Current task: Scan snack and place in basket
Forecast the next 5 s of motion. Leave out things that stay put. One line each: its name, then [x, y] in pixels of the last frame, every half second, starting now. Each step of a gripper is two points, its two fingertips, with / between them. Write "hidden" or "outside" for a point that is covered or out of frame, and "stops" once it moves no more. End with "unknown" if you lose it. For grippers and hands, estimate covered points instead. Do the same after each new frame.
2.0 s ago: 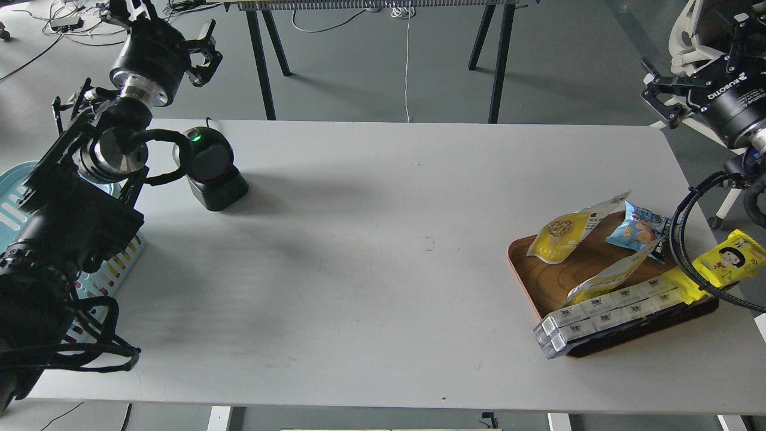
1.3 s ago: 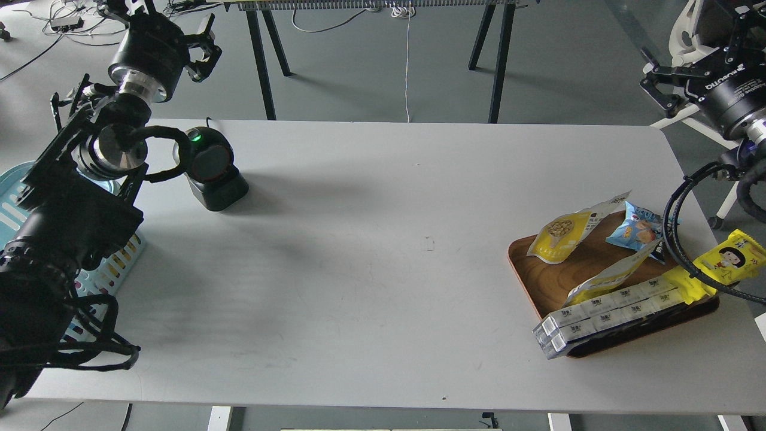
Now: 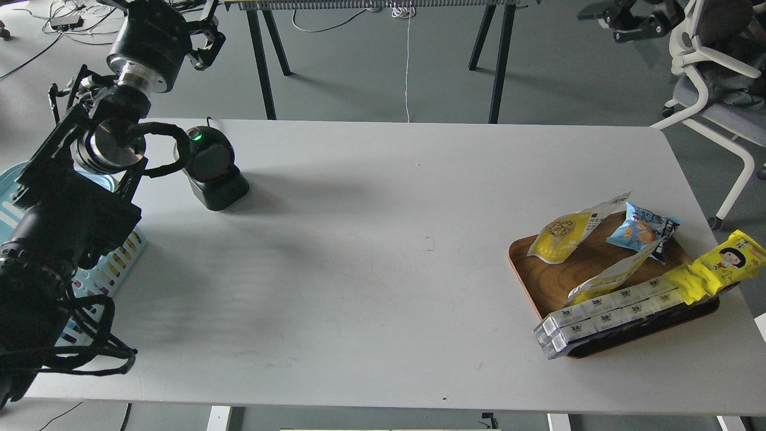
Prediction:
yellow and white snack pouch: [572, 230] [572, 230] [572, 231] [571, 238] [558, 206] [494, 161] [392, 205] [339, 248] [341, 254] [349, 244] [358, 235]
robot's left gripper: outside/[211, 10] outside/[214, 13] outside/[215, 18] outside/[215, 22] outside/[214, 23] outside/[217, 23] stops
robot's right gripper: outside/[597, 14] [608, 131]/[624, 187] [587, 204]/[591, 217] [600, 221]/[600, 221] [611, 169]/[611, 169] [509, 113]/[509, 113] [390, 180]/[390, 180] [355, 216]/[355, 216] [354, 215]/[354, 215] [355, 198]/[355, 201] [359, 172]/[373, 220]

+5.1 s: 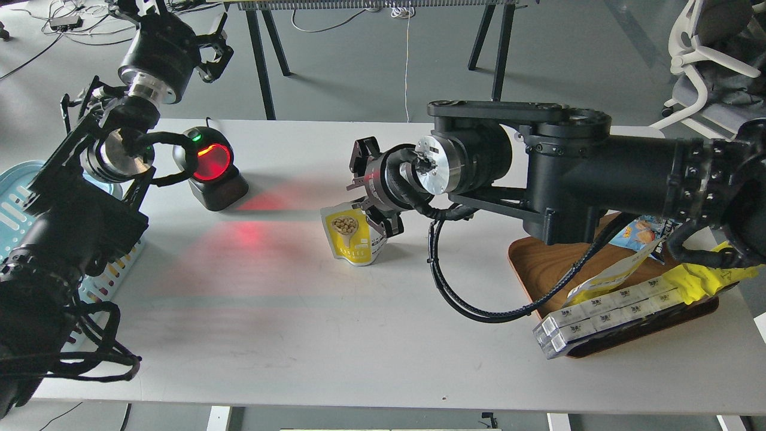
yellow and white snack pouch: [360, 232] [362, 231] [362, 231] [363, 231] [363, 231] [363, 231] [362, 230] [352, 201] [305, 192] [294, 193] [281, 189]
robot's left gripper: outside/[220, 25] outside/[203, 14] outside [224, 108]/[177, 87] [338, 201]/[306, 152] [372, 208]/[355, 187] [353, 204]/[353, 203] [339, 172]/[339, 172] [286, 162]/[286, 162] [280, 163]/[280, 163] [276, 165]/[275, 165]
robot's right gripper: [362, 163]/[379, 217] [404, 90]/[414, 152] outside/[574, 45] [710, 40]/[650, 84] [705, 57]/[645, 95] [701, 63]/[642, 100] [689, 68]/[631, 105] [683, 70]/[626, 106] [673, 69]/[617, 105] stops

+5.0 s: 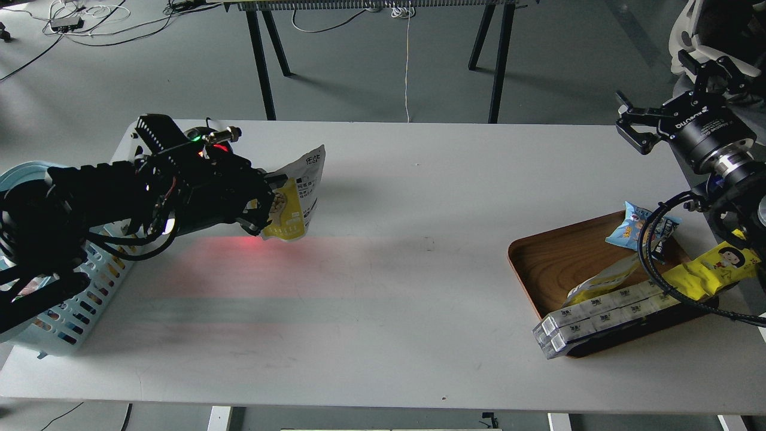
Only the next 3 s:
yellow and white snack pouch: [290, 195] [192, 128] [36, 110] [1, 181] [9, 253] [38, 268] [38, 268]
robot's left gripper: [277, 166]/[277, 166] [170, 92]/[169, 92] outside outside outside outside outside
robot's right gripper: [673, 69]/[617, 105] [672, 68]/[616, 104] [670, 63]/[613, 100] [663, 63]/[607, 100] [662, 65]/[607, 101] [664, 64]/[608, 100] [666, 42]/[609, 81]

